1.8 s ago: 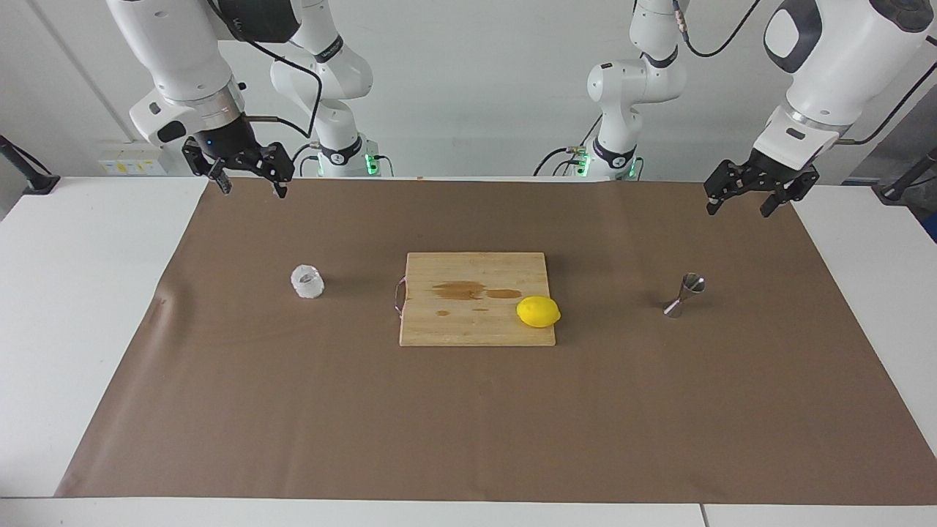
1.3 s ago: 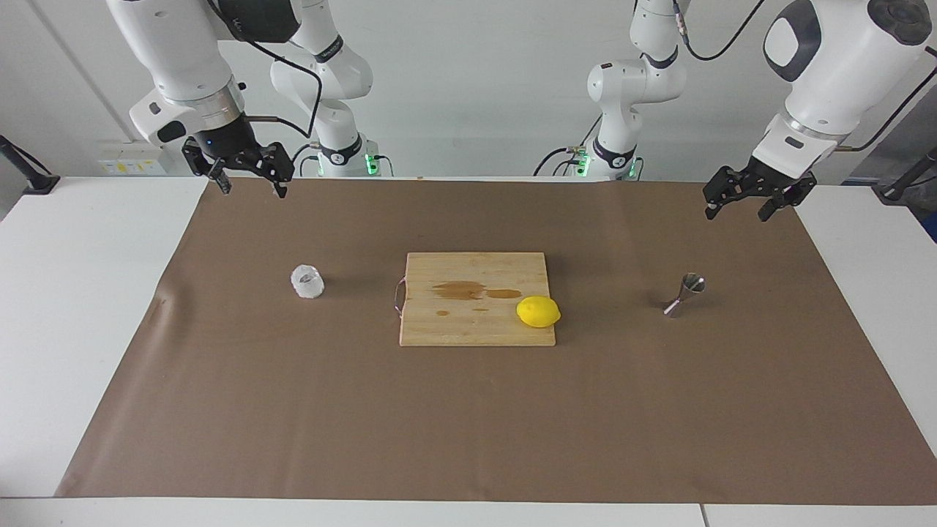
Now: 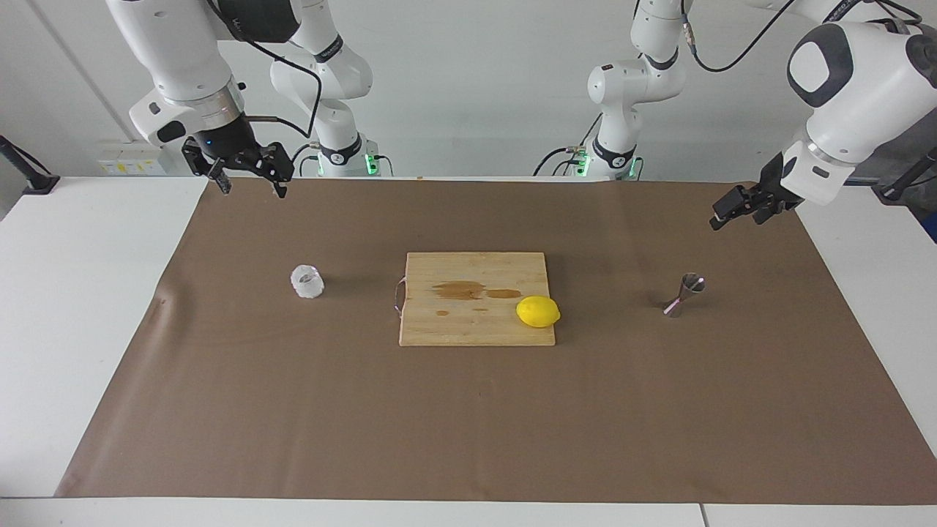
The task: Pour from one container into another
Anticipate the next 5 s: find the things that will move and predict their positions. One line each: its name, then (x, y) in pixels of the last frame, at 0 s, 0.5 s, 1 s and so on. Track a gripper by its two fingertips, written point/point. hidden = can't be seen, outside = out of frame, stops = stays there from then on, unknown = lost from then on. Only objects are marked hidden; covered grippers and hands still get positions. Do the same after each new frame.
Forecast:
robot's left gripper: (718, 228)/(756, 221) (715, 263)/(735, 245) (718, 289)/(723, 263) (717, 299)/(717, 271) (707, 306)/(708, 277) (703, 312)/(702, 282) (696, 314)/(695, 283) (693, 310)/(693, 279) (690, 304)/(691, 274) stops

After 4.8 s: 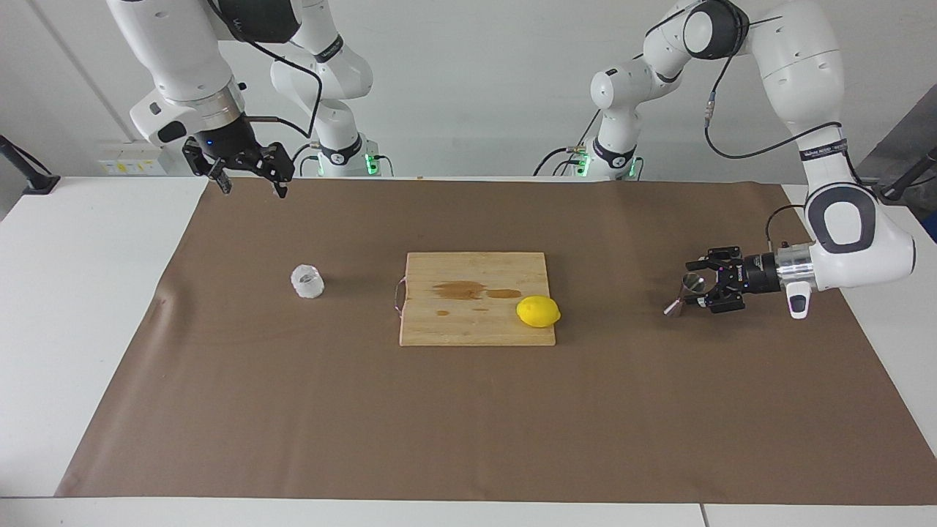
metal jigger: (684, 294) (684, 294) (684, 294) (684, 294) (684, 294) (686, 294) (688, 294) (684, 292) (674, 291) (651, 286) (590, 276)
robot's left gripper: (688, 300)/(689, 270) (685, 297)/(686, 273) (684, 296)/(685, 274) (683, 295)/(684, 276) (683, 294)/(684, 276) (683, 293)/(684, 278) (683, 292)/(683, 280) (680, 292)/(680, 279) (669, 291)/(670, 278) (642, 287)/(643, 273) (588, 279)/(589, 264)

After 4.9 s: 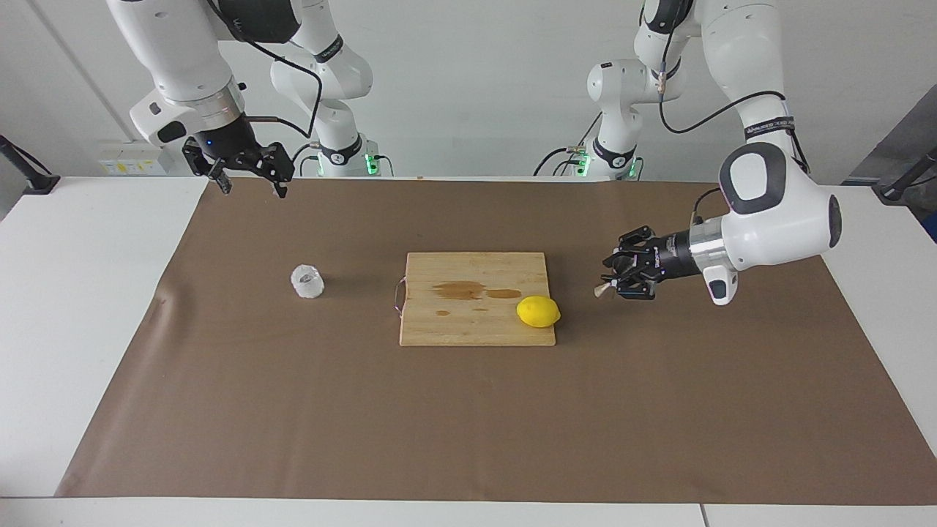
metal jigger: (609, 278) (538, 271) (487, 272) (470, 276) (461, 283) stops
robot's left gripper: (607, 280)/(608, 266) (535, 271)/(537, 257) (480, 266)/(482, 252) (458, 283)/(460, 269) (451, 292)/(453, 277) (446, 294)/(448, 274) (447, 300)/(451, 267) (451, 290)/(458, 252) (493, 282)/(503, 243) (570, 292)/(579, 252) (637, 276)/(655, 240)
robot's right gripper: (230, 190)/(281, 193) (230, 190)/(281, 193) (230, 190)/(281, 193) (230, 189)/(281, 193) (233, 185)/(284, 190) (236, 189)/(287, 193) (235, 190)/(286, 194) (232, 190)/(284, 194) (233, 190)/(284, 194) (239, 203)/(290, 198) (245, 223)/(292, 202)

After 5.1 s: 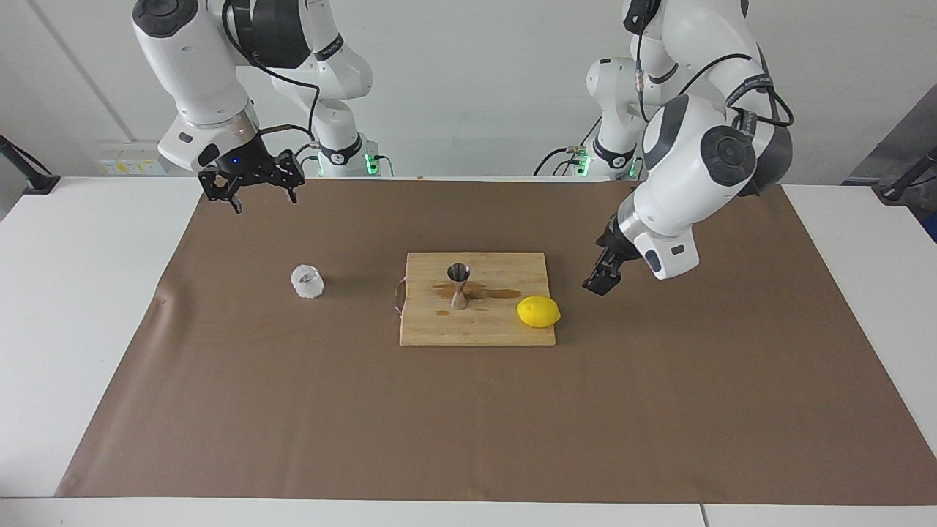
small clear cup: (307, 281) (307, 281) (307, 281) (307, 281) (307, 281) (307, 281) (309, 280) (310, 278) (311, 279) (336, 274) (379, 264)
robot's left gripper: (648, 274)/(667, 239) (694, 271)/(717, 240) (709, 267)/(742, 247) (735, 247)/(779, 242) (709, 219)/(759, 218) (712, 205)/(763, 206) (725, 204)/(777, 205) stops
robot's right gripper: (246, 229)/(290, 206) (264, 262)/(290, 228) (281, 287)/(294, 251) (293, 293)/(302, 259) (304, 298)/(312, 265) (309, 300)/(316, 267) (313, 298)/(319, 268) (318, 294)/(322, 275) (322, 295)/(328, 276) (351, 289)/(357, 269) (379, 287)/(386, 267)

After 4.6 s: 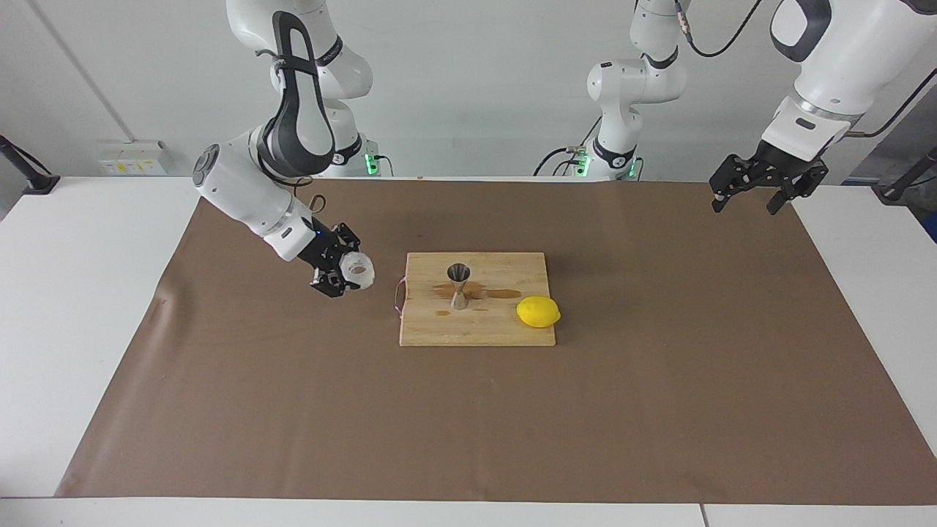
small clear cup: (357, 269) (387, 263) (416, 256) (427, 257) (434, 258) stops
robot's right gripper: (359, 289)/(366, 269) (388, 285)/(395, 264) (411, 277)/(416, 258) (425, 276)/(426, 257) (429, 278)/(428, 260) (432, 284)/(429, 266) stops

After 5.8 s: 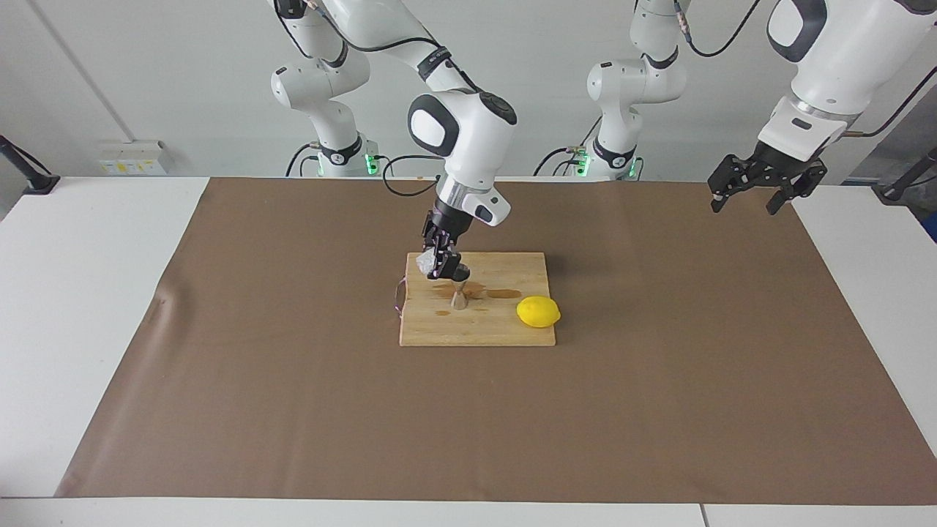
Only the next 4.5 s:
small clear cup: (435, 262) (434, 258) (415, 258) (399, 262) (341, 283) (323, 291) (313, 297) stops
robot's right gripper: (431, 281)/(425, 264) (426, 275)/(423, 258) (414, 276)/(413, 257) (371, 294)/(373, 273) (343, 301)/(346, 281) (325, 311)/(328, 292) (314, 315)/(317, 294) (300, 319)/(307, 284) (261, 300)/(281, 265) (254, 269)/(296, 242)

